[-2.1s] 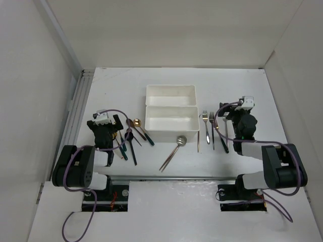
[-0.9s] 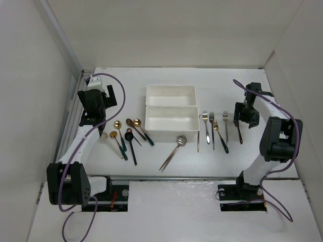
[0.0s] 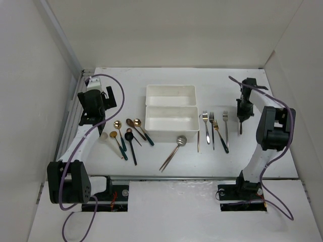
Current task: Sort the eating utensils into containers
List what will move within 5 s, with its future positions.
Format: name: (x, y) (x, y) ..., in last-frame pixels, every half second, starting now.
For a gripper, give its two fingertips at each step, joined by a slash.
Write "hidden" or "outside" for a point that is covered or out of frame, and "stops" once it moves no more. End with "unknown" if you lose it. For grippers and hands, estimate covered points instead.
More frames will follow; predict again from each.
brown wooden fork: (241, 120) hidden hidden (178, 104) stops
cream spoon: (111, 145) (111, 145) (111, 145) (111, 145) (110, 145) (110, 145) hidden (167, 107) (170, 120) (172, 129) (172, 129)
robot's left gripper: (90, 102)/(110, 97) (91, 104)/(109, 96) (100, 115)/(110, 109) (104, 135)/(114, 128) (108, 151)/(117, 145) (110, 145)/(112, 144) (131, 80)/(133, 80) (165, 103)/(166, 105) (168, 107)/(172, 115) (157, 93)/(164, 99) (148, 89)/(156, 93)
robot's right gripper: (241, 122)/(241, 122) (178, 85)/(178, 85) (178, 94)/(181, 88) (178, 87)/(183, 81) (180, 80)/(186, 74) (185, 78)/(190, 73) (199, 68)/(206, 65) (218, 73)/(226, 72) (221, 80)/(237, 80) (226, 118)/(233, 119) (224, 124)/(227, 124)

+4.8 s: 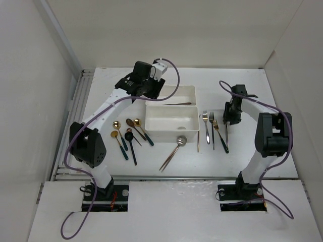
slim silver fork: (226, 129) (229, 129) hidden hidden hidden (166, 101) stops
gold fork with green handle: (221, 136) (216, 137) (216, 137) (216, 137) (216, 137) (216, 137) (216, 137) (216, 136) (215, 135) (216, 133) (219, 126)
robot's left gripper: (151, 90)/(158, 94) (143, 88)/(152, 91) (133, 90)/(141, 91) (115, 97)/(123, 96) (113, 97)/(121, 96) (112, 96)/(120, 95) (112, 102)/(120, 101) (113, 105)/(121, 103) (112, 106)/(120, 104) stops
robot's right gripper: (224, 123)/(229, 124) (230, 121)/(230, 121) (190, 75)/(190, 75) (178, 84)/(178, 84) (166, 84)/(166, 84) (167, 90)/(177, 80) (206, 125)/(215, 126) (211, 141)/(217, 143) (212, 141)/(215, 142) (214, 140)/(215, 140) (219, 130)/(220, 130)

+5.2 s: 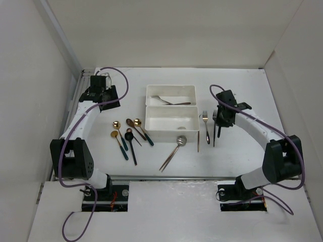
gold fork with green handle: (221, 122) (173, 68) (163, 91) (165, 98) stops
black fork: (215, 128) (215, 128) (215, 128) (215, 128) (216, 127) (217, 126) hidden hidden (169, 100) stops
matte gold spoon with green handle: (120, 145) (120, 145) (120, 145) (120, 145) (120, 145) (120, 145) (120, 145) (120, 145) (120, 145) (120, 145) (113, 133)
robot's left gripper: (110, 106)/(118, 105) (110, 112)/(118, 110) (108, 118)/(116, 115) (107, 118)/(114, 115) (106, 119)/(113, 115) (105, 119)/(112, 115) (106, 123)/(113, 119) (106, 123)/(113, 119) (110, 139)/(117, 135) (118, 154)/(126, 151) (120, 155)/(122, 153)
robot's right gripper: (220, 125)/(221, 125) (181, 71)/(182, 71) (169, 95)/(174, 86) (209, 87)/(219, 86) (212, 131)/(220, 133) (218, 129)/(218, 129) (194, 77)/(194, 77) (174, 96)/(176, 93) (175, 87)/(182, 79) (179, 89)/(187, 82) (193, 78)/(202, 73)

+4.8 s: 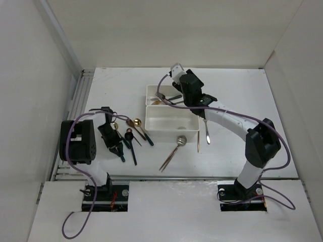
matte gold spoon with green handle: (117, 147) (106, 110) hidden hidden (176, 127) stops
shiny gold spoon with green handle: (121, 136) (122, 135) (122, 135) (122, 135) (122, 135) (122, 135) (122, 135) (121, 134) (113, 110) hidden (172, 126)
robot's left gripper: (120, 155)/(123, 154) (109, 124)/(112, 123) (159, 93)/(160, 95) (163, 112)/(164, 115) (159, 109)/(162, 114) (115, 120)/(119, 120) (122, 134)/(127, 133) (121, 136)/(123, 135) (113, 114)/(115, 114) (165, 93)/(166, 94) (168, 102)/(171, 107)
robot's right gripper: (188, 84)/(196, 77) (194, 77)/(203, 72) (209, 74)/(220, 71) (215, 78)/(226, 74) (213, 78)/(224, 75) (205, 80)/(216, 75) (206, 79)/(217, 75) (209, 78)/(220, 74) (209, 76)/(220, 72) (210, 74)/(222, 70) (221, 74)/(233, 71)

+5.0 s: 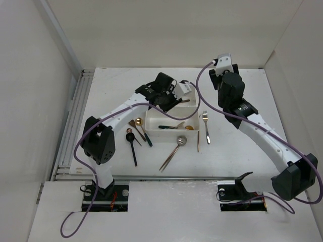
black spoon: (132, 149) (132, 149) (132, 149) (131, 149) (129, 143) (129, 98) (166, 108) hidden hidden (166, 119) (166, 120)
long silver spoon: (174, 154) (174, 154) (174, 154) (174, 154) (174, 154) (174, 154) (174, 154) (174, 154) (174, 154) (176, 155) (182, 158)
robot's left gripper: (168, 103)/(171, 108) (135, 123)/(140, 127) (128, 134)/(139, 132) (125, 152)/(136, 150) (129, 148)/(131, 147) (135, 94)/(137, 95) (165, 103)/(168, 109) (171, 110)/(174, 117) (172, 149)/(173, 152) (175, 151)/(175, 153) (179, 158)/(180, 163)
robot's right gripper: (221, 74)/(233, 71) (214, 79)/(227, 76) (207, 88)/(218, 84) (212, 91)/(225, 89) (217, 91)/(229, 89) (213, 85)/(226, 82) (215, 86)/(228, 84) (219, 85)/(232, 84) (215, 92)/(229, 92) (229, 98)/(242, 99) (234, 100)/(248, 101)

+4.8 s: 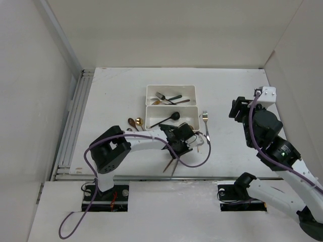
brown wooden fork: (177, 103) (177, 103) (177, 103) (176, 101) (175, 100) (174, 99) (174, 98) (174, 98) (173, 95) (172, 90) (172, 90)
slim silver fork: (166, 102) (166, 102) (166, 102) (165, 102) (164, 101) (163, 100) (163, 100) (163, 100) (163, 97) (162, 92) (162, 92)
gold fork with green handle: (167, 100) (167, 100) (167, 100) (166, 99) (165, 98) (164, 98) (164, 98) (164, 98) (164, 95) (164, 91) (164, 91)
black fork: (169, 100) (169, 100) (169, 100) (167, 99) (166, 98) (166, 98) (166, 98) (166, 98) (164, 95) (163, 90) (163, 90)
matte gold spoon with green handle: (176, 127) (176, 127) (176, 127) (177, 126) (178, 124) hidden hidden (179, 123) (179, 123) (173, 113) (173, 113)
black spoon: (166, 120) (167, 121) (167, 122) (168, 121) (169, 119) hidden hidden hidden hidden (164, 109) (164, 109)
long copper spoon: (175, 155) (180, 154) (175, 148) hidden hidden (179, 131) (180, 136) (181, 141) stops
long silver spoon: (180, 157) (186, 161) (184, 160) stops
white two-compartment container: (172, 110) (172, 110) (172, 110) (172, 109) (173, 108) (174, 107) (174, 106) (174, 106) (171, 103) (169, 97) (169, 97)
robot's left gripper: (176, 153)/(178, 157) (181, 159)/(182, 160) (173, 147)/(174, 149) (170, 134)/(170, 135) (176, 129)/(176, 130) (182, 125)/(183, 127) (179, 127)/(180, 128) (176, 142)/(177, 149) (166, 132)/(168, 137) (165, 126)/(167, 134) (175, 140)/(179, 149)
robot's right gripper: (234, 99)/(248, 100) (234, 99)/(249, 100) (238, 99)/(253, 101) (240, 99)/(255, 101) (243, 99)/(257, 102) (237, 99)/(252, 100) (236, 99)/(251, 100) stops

